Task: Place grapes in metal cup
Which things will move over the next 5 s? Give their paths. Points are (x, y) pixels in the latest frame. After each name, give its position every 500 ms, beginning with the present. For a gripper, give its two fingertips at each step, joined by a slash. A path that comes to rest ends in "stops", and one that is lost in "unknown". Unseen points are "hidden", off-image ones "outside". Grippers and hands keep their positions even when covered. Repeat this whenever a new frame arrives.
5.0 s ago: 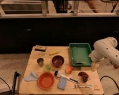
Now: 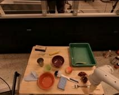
robot's right gripper: (91, 90)/(86, 76) (91, 91)/(86, 77) (91, 92)/(86, 77) (92, 90)/(87, 75) (91, 87)/(86, 72) (89, 84)/(85, 71) (86, 80)/(84, 75) (84, 79)/(84, 78) (85, 79)/(84, 78) (87, 76)/(87, 75) (86, 75)/(86, 74)

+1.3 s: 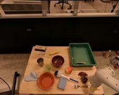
bunch of dark red grapes: (83, 77) (83, 77) (83, 77) (83, 77) (83, 77) (83, 77) (83, 77) (82, 77) (81, 77) (79, 76) (78, 75)
robot's right gripper: (91, 92)/(86, 77) (92, 88)/(87, 74) (90, 85)/(85, 71) (87, 82)/(84, 73) (84, 79)/(84, 78) (84, 79)/(84, 78) (86, 78)/(86, 77) (87, 75)/(87, 74) (85, 74)/(85, 73) (82, 73)/(81, 72) (80, 73)/(80, 72)

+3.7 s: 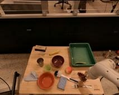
bunch of dark red grapes: (82, 77) (80, 76) (79, 76) (77, 75) (75, 74) (73, 74) (72, 73) (70, 72) (68, 72) (66, 71) (65, 71)
robot's right gripper: (86, 75)/(86, 74) (84, 74)/(84, 73) (81, 73)/(81, 72) (78, 73)/(78, 72) (76, 72)/(76, 71) (75, 71)/(74, 70) (73, 70)/(73, 69) (71, 69)/(70, 68) (68, 68)/(67, 67) (66, 68)/(66, 67) (65, 67)/(65, 66)

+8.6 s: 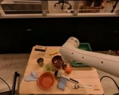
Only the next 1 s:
bunch of dark red grapes: (63, 66) (57, 62) (52, 59)
robot's right gripper: (65, 61)/(64, 61) (59, 58)/(58, 57) (51, 54)/(51, 54)

